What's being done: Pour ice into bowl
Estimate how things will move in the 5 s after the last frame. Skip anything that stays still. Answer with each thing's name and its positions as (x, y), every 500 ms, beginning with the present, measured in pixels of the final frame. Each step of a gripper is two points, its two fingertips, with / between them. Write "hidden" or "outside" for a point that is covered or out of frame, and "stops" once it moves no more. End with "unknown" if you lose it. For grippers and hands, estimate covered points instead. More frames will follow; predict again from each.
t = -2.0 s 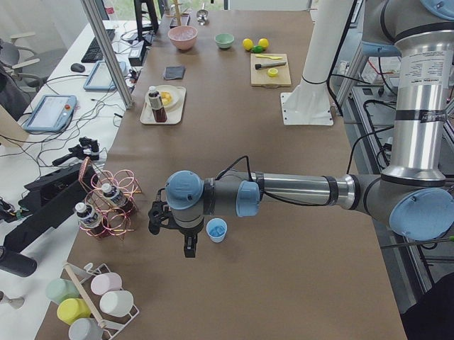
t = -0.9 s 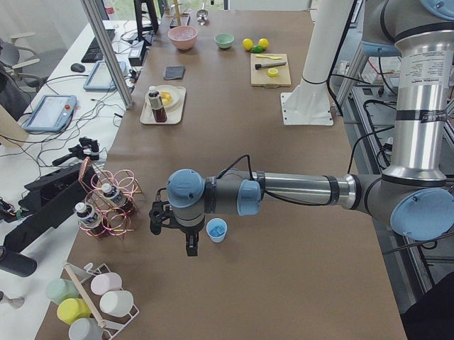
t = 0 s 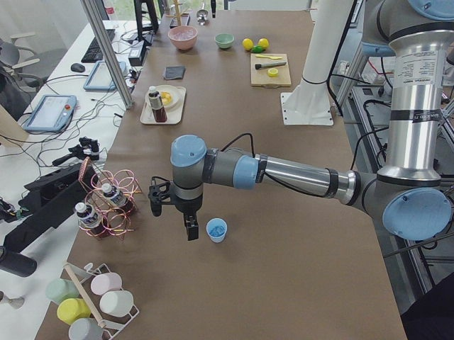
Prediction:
green bowl: (224, 41) (224, 41) (224, 41) (224, 41) (224, 41) (223, 41) (221, 42) (219, 42) (211, 38) (202, 34) (201, 48)
robot's left gripper: (191, 236)/(184, 214) (192, 216)/(179, 199) (196, 203)/(179, 191) (209, 199)/(191, 192) (221, 196)/(202, 193) (222, 216)/(204, 214) (222, 222)/(204, 221) (225, 226)/(207, 226) (231, 232)/(213, 233) (231, 235)/(215, 236) (232, 237)/(215, 239)
robot's right gripper: (215, 25)/(214, 19) (216, 32)/(215, 26) (217, 36)/(215, 30) (219, 38)/(216, 32) (221, 42)/(219, 36) (221, 42)/(220, 39) (220, 40)/(220, 40) (218, 39)/(218, 38) (213, 33)/(213, 33) (201, 30)/(201, 29) (193, 38)/(193, 37)

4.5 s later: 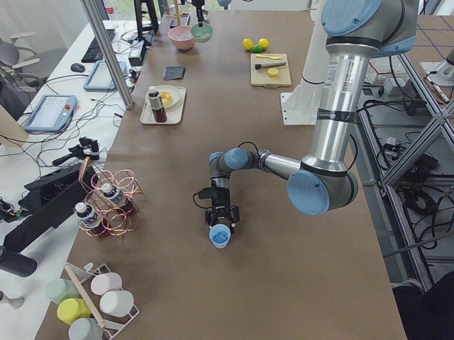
light blue cup: (220, 237) (220, 239) (219, 242) (219, 245) (221, 247) (222, 248) stops
green bowl: (201, 33) (201, 49) (200, 65) (200, 81) (207, 97) (212, 111) (213, 118) (214, 126) (215, 131) stops
robot's left gripper: (231, 235)/(215, 236) (232, 237)/(215, 240) (233, 240)/(216, 243) (230, 241)/(212, 243) (231, 242)/(214, 245) (234, 245)/(217, 248) (233, 245)/(215, 249) (234, 245)/(214, 248) (236, 249)/(216, 253) (237, 254)/(217, 258) (234, 256)/(218, 259)
robot's right gripper: (200, 30)/(200, 30) (192, 39)/(192, 38) (195, 54)/(195, 54) (201, 74)/(202, 73) (207, 93)/(207, 93) (217, 114)/(217, 113) (219, 124)/(219, 123) (219, 125)/(219, 125) (214, 124)/(214, 120) (205, 115)/(206, 108) (193, 87)/(193, 79)

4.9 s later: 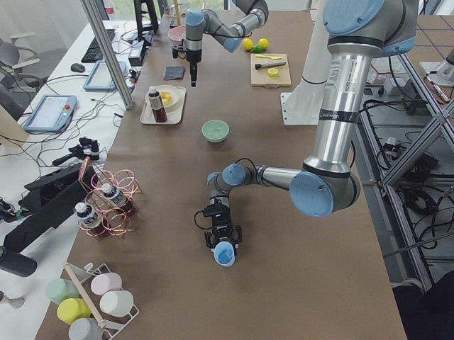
light blue cup: (224, 254) (214, 230) (204, 206) (205, 180) (208, 153) (212, 126) (215, 118) (217, 112) (216, 112) (212, 116) (209, 121)
robot's left gripper: (235, 256)/(218, 259) (226, 245)/(209, 248) (214, 210)/(197, 211) (211, 178)/(196, 178) (214, 147)/(200, 145) (221, 129)/(208, 127) (224, 119)/(211, 115) (223, 115)/(211, 111) (223, 114)/(211, 110) (221, 115)/(208, 110) (214, 122)/(202, 118)
robot's right gripper: (194, 91)/(194, 83) (191, 59)/(189, 54) (194, 34)/(192, 29) (202, 22)/(201, 18) (211, 16)/(211, 11) (215, 13)/(216, 7) stops

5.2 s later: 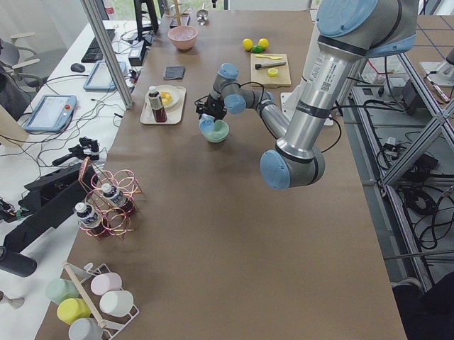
light blue cup: (207, 123) (206, 121) (206, 120) (205, 119) (205, 119) (204, 118) (204, 116) (201, 125) (190, 154) (180, 183) (182, 211)
robot's left gripper: (212, 123)/(200, 119) (210, 119)/(197, 116) (211, 119)/(199, 116) (213, 117)/(201, 115) (210, 117)/(198, 115) (207, 116)/(196, 115) (205, 112)/(195, 111) (206, 115)/(195, 114) (187, 140)/(172, 138) (180, 180)/(162, 177) (190, 217)/(172, 215)

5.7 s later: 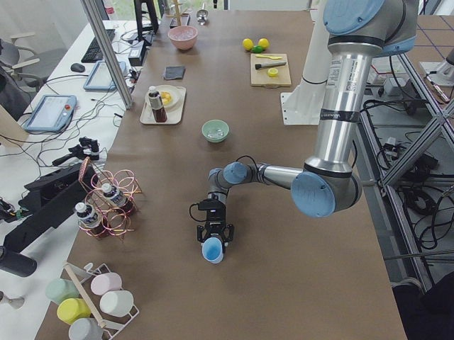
robot's left gripper: (222, 254)/(205, 254) (224, 252)/(207, 252) (224, 244)/(202, 243) (226, 227)/(205, 227) (228, 204)/(207, 204) (208, 193)/(189, 191) (179, 197)/(166, 189) (170, 220)/(164, 201) (176, 227)/(174, 202) (181, 242)/(183, 215) (180, 254)/(185, 228)
robot's right gripper: (216, 12)/(217, 5) (216, 11)/(217, 5) (216, 11)/(217, 5) (216, 11)/(217, 5) (215, 13)/(216, 6) (208, 18)/(210, 12) (199, 34)/(202, 26) (199, 66)/(203, 56) (208, 93)/(209, 82) (209, 115)/(210, 103) (215, 125)/(214, 113)

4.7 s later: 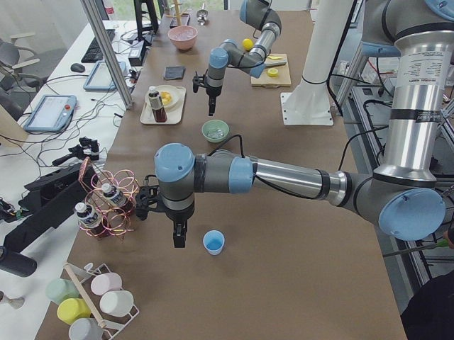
green bowl: (215, 131) (215, 131) (215, 130) (215, 128) (208, 111) (202, 93) (200, 71) (202, 47) (205, 34) (210, 30) (214, 25)
robot's left gripper: (181, 244)/(184, 217) (181, 257)/(186, 231) (190, 257)/(193, 229) (192, 253)/(194, 226) (190, 249)/(192, 222) (191, 247)/(193, 220) (191, 247)/(193, 220) (195, 249)/(196, 221) (200, 248)/(202, 221) stops
robot's right gripper: (211, 118)/(211, 107) (215, 127)/(215, 115) (215, 128)/(215, 117) (215, 125)/(215, 124) (207, 117)/(207, 116) (199, 96)/(199, 96) (198, 70)/(197, 70) (197, 47)/(197, 47) (205, 30)/(204, 30) (211, 24)/(211, 24) (216, 27)/(216, 27)

